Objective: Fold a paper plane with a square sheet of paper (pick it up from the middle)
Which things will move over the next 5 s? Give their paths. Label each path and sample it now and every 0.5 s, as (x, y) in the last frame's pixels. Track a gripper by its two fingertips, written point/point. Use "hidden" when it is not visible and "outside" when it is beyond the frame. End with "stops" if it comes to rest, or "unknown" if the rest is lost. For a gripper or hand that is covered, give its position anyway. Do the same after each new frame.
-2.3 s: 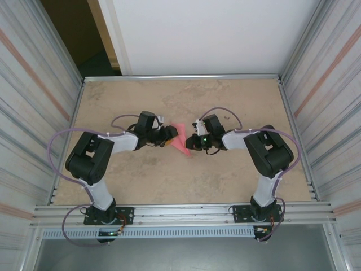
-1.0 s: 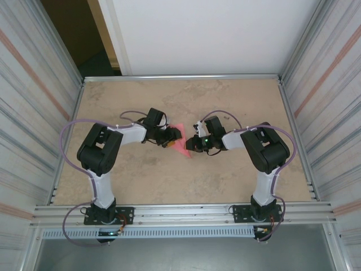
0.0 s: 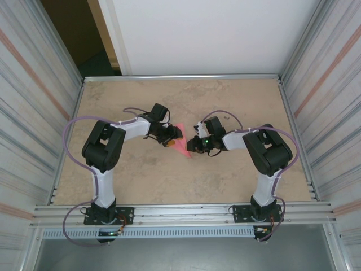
robot's left gripper: (175, 143)/(181, 139) (175, 143)/(181, 139) (175, 143)/(181, 139) (175, 143)/(181, 140) (175, 144)/(181, 140) (175, 144)/(181, 140) (175, 144)/(181, 140) (174, 143)/(181, 139) (174, 132)/(178, 130) (183, 136)/(184, 136) (183, 140)/(184, 139)

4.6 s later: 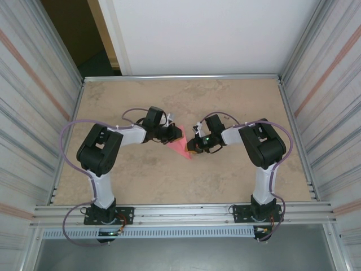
robot's right gripper: (185, 150)/(185, 150) (185, 150)/(185, 150) (184, 149)/(185, 150) (186, 151)/(188, 152) (187, 153)/(188, 154) (187, 154)/(188, 154) (188, 155)/(188, 155) (190, 151)/(194, 153) (183, 149)/(184, 150) (183, 153)/(185, 153) (184, 153)/(185, 154)

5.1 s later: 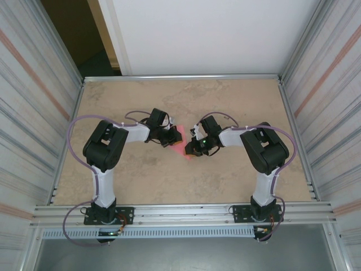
robot's right gripper: (184, 153)/(185, 154) (185, 153)/(186, 154) (185, 152)/(187, 153) (187, 149)/(193, 150) (188, 151)/(191, 151) (189, 151)/(191, 151) (189, 151)/(191, 151) (189, 151)/(191, 151) (189, 151)/(191, 151) (190, 141)/(193, 141) (184, 145)/(184, 145)

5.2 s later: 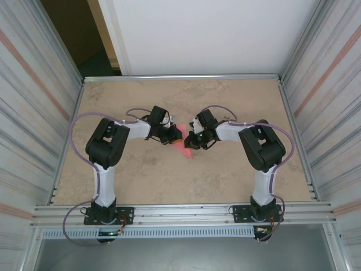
robot's left gripper: (181, 140)/(183, 139) (182, 138)/(184, 137) (181, 135)/(182, 135) (180, 136)/(182, 135) (179, 136)/(181, 136) (179, 137)/(181, 136) (179, 137)/(181, 136) (180, 137)/(182, 136) (182, 135)/(183, 135) (184, 143)/(185, 142) (178, 132)/(180, 132)
robot's right gripper: (184, 147)/(184, 147) (184, 148)/(185, 148) (184, 148)/(185, 148) (184, 147)/(184, 147) (185, 151)/(185, 151) (189, 158)/(189, 158) (190, 151)/(191, 151) (186, 149)/(186, 149) stops

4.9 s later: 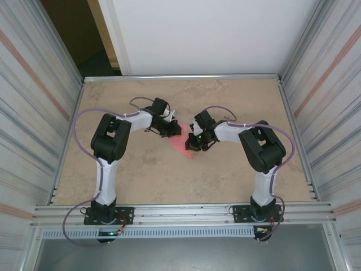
pink folded paper: (179, 138) (179, 138) (180, 137) (180, 137) (180, 137) (179, 129) (176, 111) (176, 110) (175, 108) stops
robot's left gripper: (180, 135)/(181, 134) (171, 123)/(172, 123) (159, 115)/(162, 113) (149, 130)/(157, 123) (146, 135)/(157, 126) (153, 129)/(163, 121) (171, 120)/(178, 117) (176, 117)/(180, 115) (179, 115)/(181, 114) (180, 114)/(181, 114) (175, 117)/(176, 117)
robot's right gripper: (187, 149)/(187, 149) (187, 148)/(187, 148) (185, 138)/(190, 139) (187, 131)/(193, 133) (183, 130)/(187, 131) (184, 127)/(185, 127) (184, 105)/(184, 105) (182, 104)/(182, 104) (182, 102)/(182, 102) (182, 101)/(184, 103) (204, 104)/(209, 109)

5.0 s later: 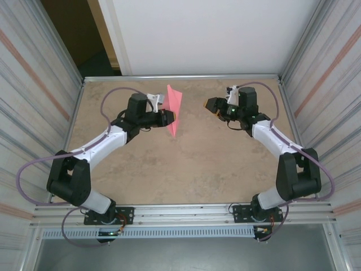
pink folded paper: (173, 108) (168, 115) (166, 126) (172, 132) (178, 135) (175, 135) (177, 136) (182, 136) stops
robot's left gripper: (175, 117)/(176, 117) (171, 125)/(172, 126) (167, 133)/(168, 134) (170, 135)/(175, 139) (178, 146)/(189, 149) (163, 134)/(174, 132) (165, 137)/(175, 135) (174, 141)/(182, 137) (176, 144)/(183, 137) stops
robot's right gripper: (204, 105)/(209, 109) (217, 113)/(226, 117) (225, 117)/(233, 122) (224, 118)/(232, 124) (221, 117)/(230, 123) (216, 119)/(225, 125) (211, 122)/(220, 128) (194, 133)/(201, 141) (190, 143)/(196, 150) (189, 143)/(193, 147) (189, 140)/(191, 142)

